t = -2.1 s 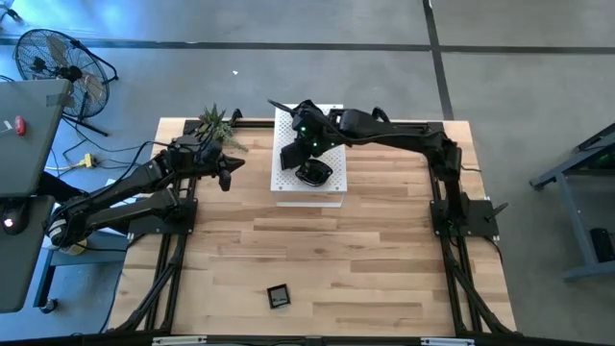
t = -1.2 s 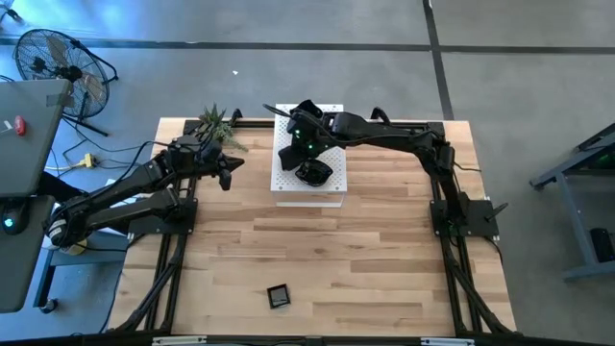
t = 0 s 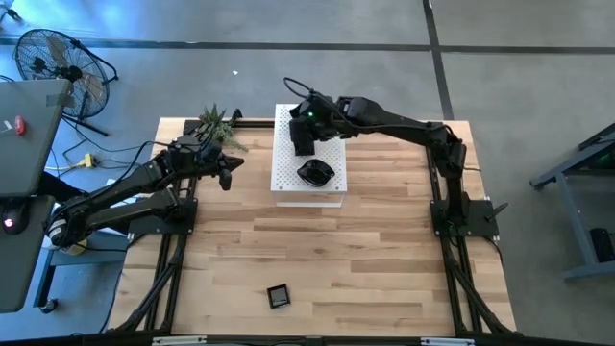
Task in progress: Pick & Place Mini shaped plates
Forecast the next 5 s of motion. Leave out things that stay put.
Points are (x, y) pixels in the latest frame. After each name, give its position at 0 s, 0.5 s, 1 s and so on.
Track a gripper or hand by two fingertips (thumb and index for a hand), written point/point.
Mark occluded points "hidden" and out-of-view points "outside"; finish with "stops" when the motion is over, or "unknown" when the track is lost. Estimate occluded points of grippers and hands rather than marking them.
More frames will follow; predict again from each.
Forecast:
robot's left gripper: (244, 161)/(244, 161) (244, 161)/(244, 161) (244, 161)/(244, 161) (246, 170)/(246, 170) (251, 188)/(251, 188) (256, 224)/(256, 224) (263, 251)/(265, 255) (270, 273)/(272, 280) (273, 284)/(274, 290) (273, 284)/(274, 289) (275, 289)/(276, 291)
robot's right gripper: (309, 133)/(309, 133) (310, 135)/(310, 136) (307, 138)/(313, 138) (295, 147)/(296, 147) (326, 149)/(326, 149) (357, 152)/(357, 152) (359, 170)/(359, 170) (359, 181)/(359, 181) stops

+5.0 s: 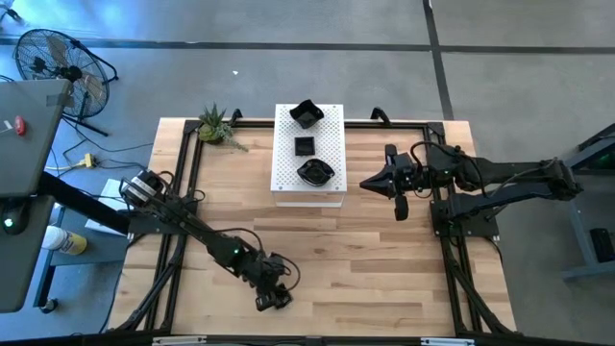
black square mini plate: (281, 297) (290, 277) (304, 184) (305, 157) (304, 147) stops
robot's left gripper: (275, 289)/(276, 291) (285, 270)/(285, 270) (300, 181)/(300, 181) (291, 139)/(291, 139) (294, 145)/(294, 145) (294, 146)/(296, 145) (294, 147)/(295, 147) (291, 165)/(291, 165) (274, 171)/(274, 171) (270, 166)/(270, 166) (251, 172)/(251, 172)
robot's right gripper: (359, 186)/(359, 186) (359, 187)/(359, 187) (359, 187)/(359, 186) (358, 186)/(358, 186) (358, 186)/(358, 186) (358, 186)/(358, 186) (358, 181)/(358, 181) (363, 170)/(363, 170) (370, 159)/(370, 159) (374, 158)/(374, 157) (390, 162)/(390, 162)

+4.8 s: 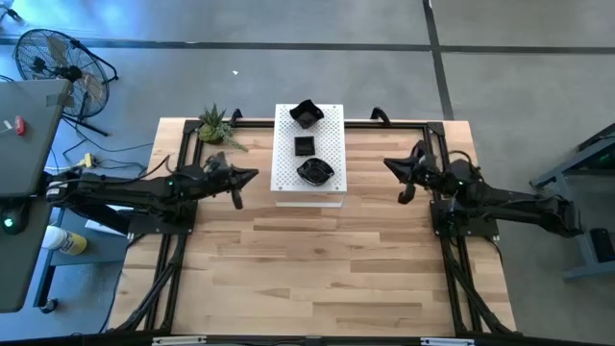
human hand: outside outside outside outside outside outside (0, 275)/(8, 251) (0, 227)/(11, 204) (0, 229)/(2, 206) stops
robot's left gripper: (260, 171)/(260, 171) (242, 175)/(242, 175) stops
robot's right gripper: (382, 160)/(382, 160) (394, 166)/(394, 165) stops

